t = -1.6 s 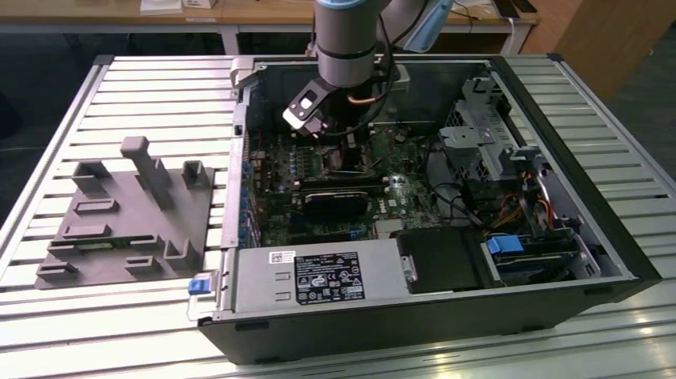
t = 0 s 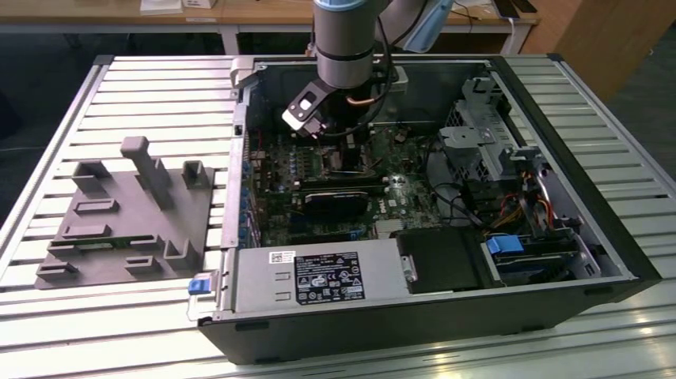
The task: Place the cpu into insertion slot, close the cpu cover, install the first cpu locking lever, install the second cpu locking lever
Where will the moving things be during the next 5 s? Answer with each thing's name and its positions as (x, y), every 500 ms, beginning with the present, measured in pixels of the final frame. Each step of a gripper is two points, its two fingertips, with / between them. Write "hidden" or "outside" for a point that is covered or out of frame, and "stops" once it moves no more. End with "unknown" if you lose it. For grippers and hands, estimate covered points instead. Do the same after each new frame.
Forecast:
gripper: (354, 190)/(349, 171) (354, 191)/(349, 168) (354, 189)/(349, 167) (354, 187)/(349, 165) (354, 183)/(350, 167) (353, 179)/(351, 170) (352, 175)/(352, 173) stops

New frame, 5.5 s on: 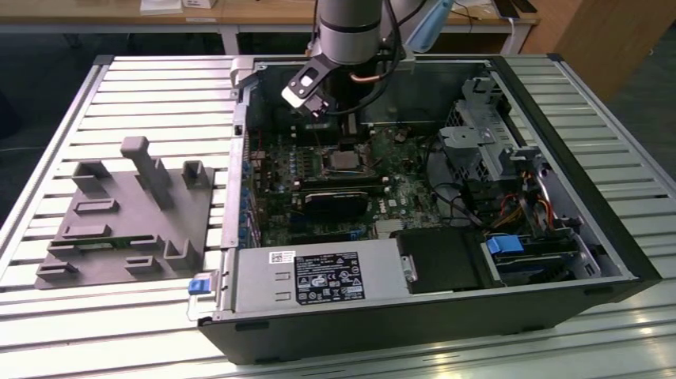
gripper: (352, 168)/(352, 168) (352, 167)/(352, 167) (352, 166)/(352, 166) (352, 164)/(352, 164) (352, 160)/(352, 160) (353, 150)/(353, 150) (353, 149)/(353, 149) (354, 154)/(354, 153) (359, 154)/(359, 154) (369, 153)/(369, 153) (378, 152)/(378, 152)

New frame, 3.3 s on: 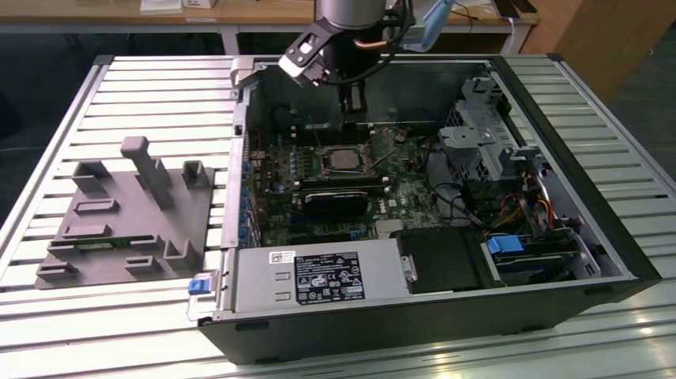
gripper: (353, 152)/(353, 151) (355, 155)/(355, 154) (365, 153)/(365, 153) (375, 153)/(374, 152) (382, 152)/(382, 152) (389, 152)/(389, 152) (393, 152)/(393, 151) (397, 151)/(397, 151) (401, 151)/(400, 150) (405, 151)/(405, 151) (407, 151)/(407, 151)

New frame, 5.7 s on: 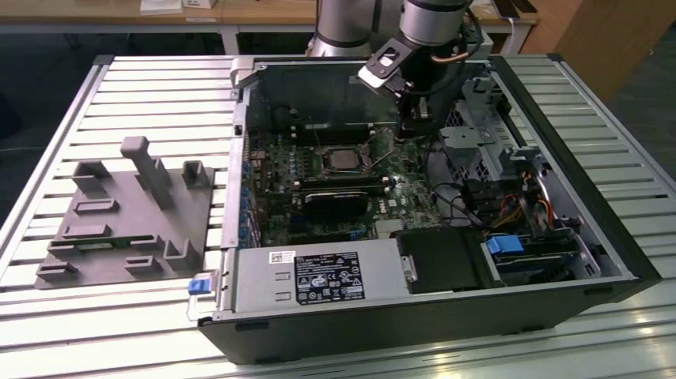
metal CPU locking lever: (381, 158) (381, 158) (380, 157) (378, 155) (375, 154) (370, 152) (366, 152) (363, 152) (360, 153) (357, 154) (354, 157)
gripper: (410, 152)/(410, 151) (409, 154)/(409, 153) (407, 155)/(407, 155) (400, 156)/(400, 155) (395, 157)/(395, 156) (387, 158)/(387, 158) (380, 159)/(380, 159) (375, 160)/(375, 160) (369, 163)/(369, 163) (364, 166)/(364, 166) (357, 169)/(357, 169)

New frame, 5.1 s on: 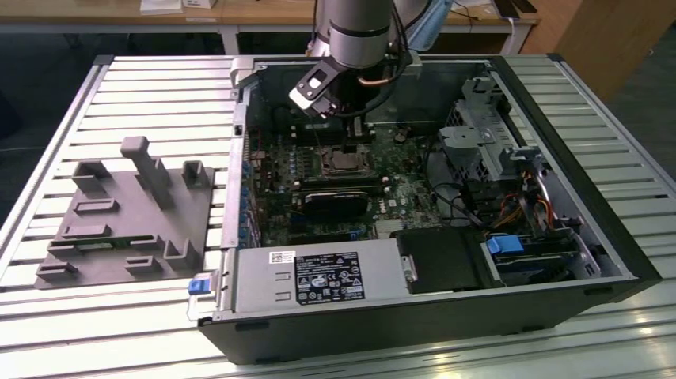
gripper: (355, 170)/(355, 169) (351, 173)/(351, 173) (347, 175)/(347, 174) (343, 176)/(343, 176) (341, 178)/(341, 177) (341, 179)/(341, 178) (341, 175)/(341, 175) (342, 175)/(342, 175) (346, 175)/(346, 174) stops

